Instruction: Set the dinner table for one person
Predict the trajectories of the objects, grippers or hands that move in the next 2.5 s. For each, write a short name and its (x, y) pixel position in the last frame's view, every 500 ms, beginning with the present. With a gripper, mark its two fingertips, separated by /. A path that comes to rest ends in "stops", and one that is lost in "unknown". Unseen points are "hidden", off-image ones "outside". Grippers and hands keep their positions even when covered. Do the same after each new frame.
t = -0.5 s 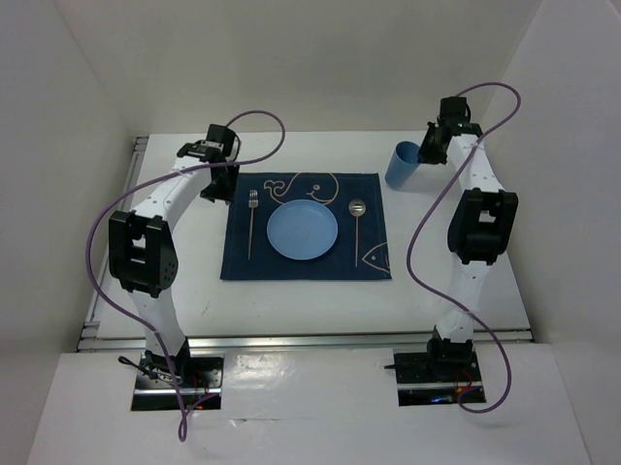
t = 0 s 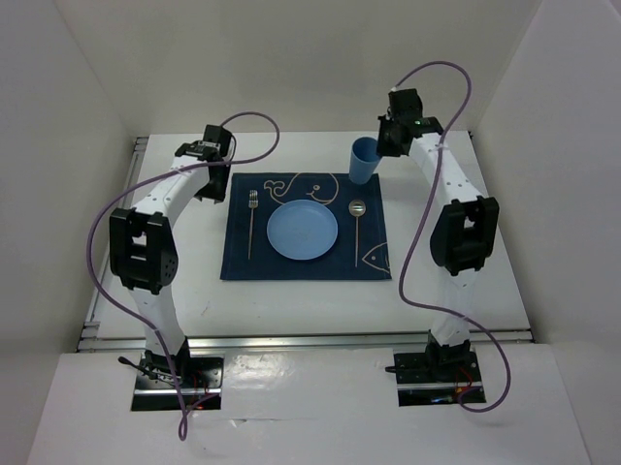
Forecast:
blue plastic cup: (364, 160) (358, 169) stops
robot's left gripper: (203, 199)/(214, 201) (202, 203)/(214, 205) (203, 204)/(215, 207) (134, 229)/(150, 229) (140, 276)/(156, 276) (128, 249)/(144, 249)
robot's right gripper: (382, 153)/(382, 153) (370, 164)/(374, 165) (355, 149)/(383, 153) (408, 123)/(433, 144) (413, 181)/(439, 203) (405, 206)/(434, 225)

